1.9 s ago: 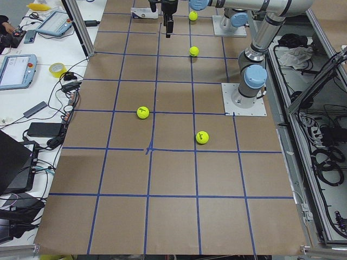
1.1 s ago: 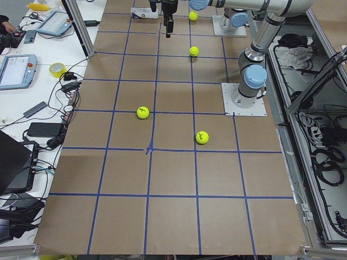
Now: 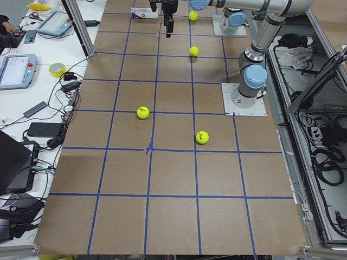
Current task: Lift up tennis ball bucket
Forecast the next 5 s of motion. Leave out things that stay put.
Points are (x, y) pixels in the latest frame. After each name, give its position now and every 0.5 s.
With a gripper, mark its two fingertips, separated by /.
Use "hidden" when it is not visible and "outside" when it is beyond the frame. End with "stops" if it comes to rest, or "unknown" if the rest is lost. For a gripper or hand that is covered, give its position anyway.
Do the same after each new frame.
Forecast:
white tennis ball can: (144, 13) (144, 13) (144, 13) (144, 13) (144, 13) (145, 12) (143, 13) (140, 16) (140, 24) (143, 36) (145, 45)
robot's right gripper: outside outside (132, 5)/outside (133, 14)/(134, 8) (135, 17)/(135, 10) (135, 16)/(136, 11) (132, 10)/(130, 6) (132, 16)/(126, 12) (141, 32)/(132, 29) (149, 47)/(138, 45) (153, 53)/(142, 52)

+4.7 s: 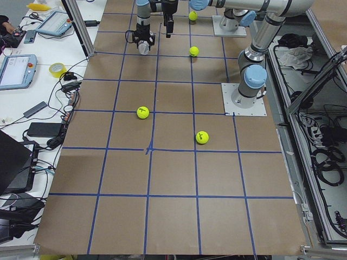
white tennis ball can: (144, 42) (145, 47) (145, 51) stops
robot's left gripper: (168, 38)/(166, 27) (168, 38)/(166, 27) (168, 38)/(166, 27) (168, 38)/(165, 28) (163, 39)/(161, 27) (146, 47)/(145, 34) (144, 57)/(144, 43) (143, 62)/(143, 48) (144, 62)/(143, 49) (145, 59)/(143, 48) (143, 51)/(142, 50)
robot's right gripper: (150, 50)/(140, 49) (154, 56)/(144, 54) (155, 61)/(143, 59) (151, 50)/(139, 48) (152, 23)/(140, 21) (156, 3)/outside outside outside outside outside outside

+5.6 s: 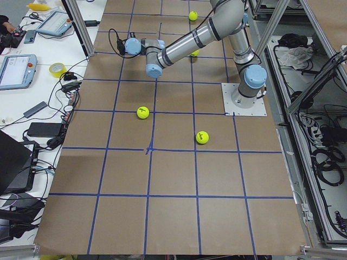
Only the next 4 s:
white tennis ball can: (137, 47) (135, 49) (133, 51) stops
robot's left gripper: (136, 43)/(136, 42) (133, 37)/(133, 36) (132, 40)/(132, 40) (134, 42)/(134, 42) (134, 44)/(135, 40) (134, 40)/(135, 30) (146, 30)/(146, 19) (158, 29)/(158, 18) (157, 34)/(157, 23)

